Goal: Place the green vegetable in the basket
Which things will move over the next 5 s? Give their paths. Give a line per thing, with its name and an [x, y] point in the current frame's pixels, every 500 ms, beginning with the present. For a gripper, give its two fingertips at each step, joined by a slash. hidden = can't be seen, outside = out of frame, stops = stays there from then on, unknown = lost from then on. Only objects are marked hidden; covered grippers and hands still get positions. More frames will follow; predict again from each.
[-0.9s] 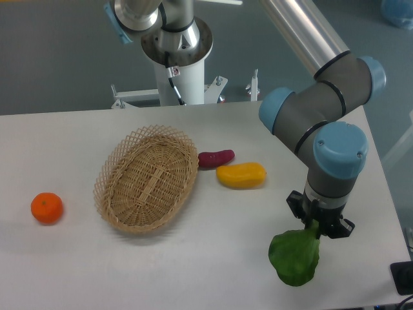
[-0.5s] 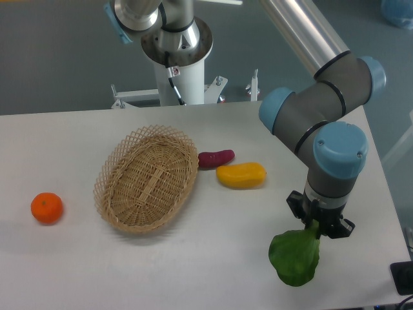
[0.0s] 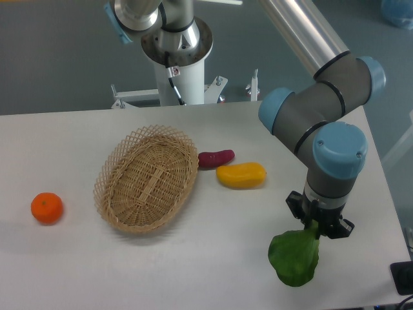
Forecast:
green bok choy: [299, 251] [297, 251] [255, 233] [213, 215] [171, 197] [157, 193] [143, 188] [135, 186] stops
gripper: [319, 235]/[306, 227] [317, 235]/[305, 227] [291, 222]/[279, 215] [238, 212]/[229, 204] [193, 187]/[186, 180] [160, 174]/[154, 165] [154, 176]/[138, 151] [171, 189]/[151, 164] [227, 220]/[199, 195] [283, 247]/[251, 222] [321, 245]/[288, 219]

